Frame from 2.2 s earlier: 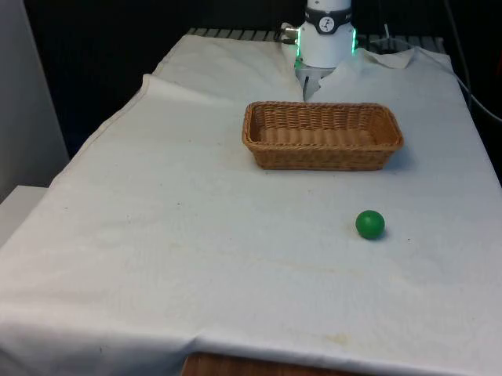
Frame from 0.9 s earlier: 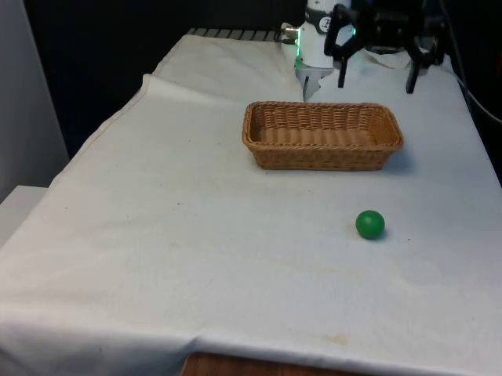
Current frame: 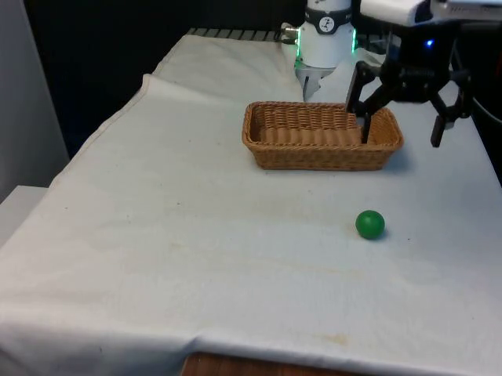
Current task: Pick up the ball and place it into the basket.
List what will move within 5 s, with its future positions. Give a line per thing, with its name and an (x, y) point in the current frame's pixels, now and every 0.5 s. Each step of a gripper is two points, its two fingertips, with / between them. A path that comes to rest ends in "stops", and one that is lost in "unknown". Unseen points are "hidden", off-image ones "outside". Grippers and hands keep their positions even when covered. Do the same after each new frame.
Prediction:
green ball: (370, 225) (370, 225) (370, 225) (370, 225) (370, 225) (371, 224) (374, 222) (376, 220) (380, 205) (385, 169) (390, 130)
black two-finger gripper: (364, 142)/(435, 146) (352, 166)/(419, 165) (361, 198)/(424, 198) (340, 213)/(401, 214) (349, 220)/(409, 220) (348, 223)/(406, 224) (353, 223)/(402, 224) (358, 223)/(397, 223) (363, 210)/(397, 210) (367, 174)/(402, 173) (373, 136)/(408, 134)

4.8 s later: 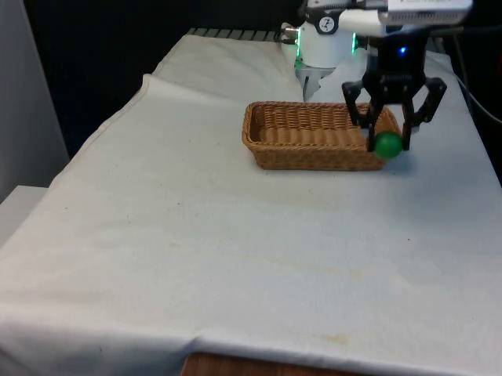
green ball: (388, 145) (390, 114) (386, 95) (379, 93) (374, 101) (370, 110) (364, 122) (357, 132) (356, 137) (358, 142) (358, 145)
black two-finger gripper: (370, 150)/(406, 149) (373, 119)/(408, 117) (368, 101)/(403, 100) (362, 98)/(396, 98) (359, 106)/(390, 106) (356, 114)/(385, 114) (350, 125)/(378, 126) (340, 123)/(385, 125) (332, 107)/(385, 107) (326, 88)/(381, 87) (320, 65)/(379, 62)

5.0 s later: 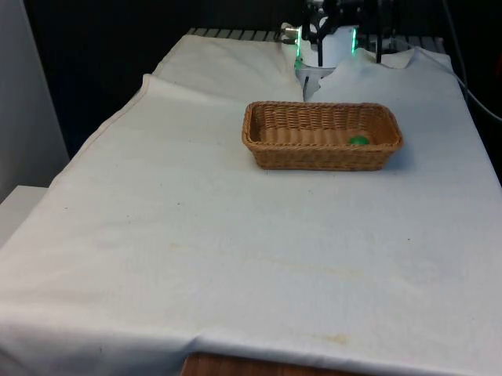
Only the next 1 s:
black two-finger gripper: (320, 65)/(379, 62) (324, 33)/(383, 31) (321, 23)/(381, 20)

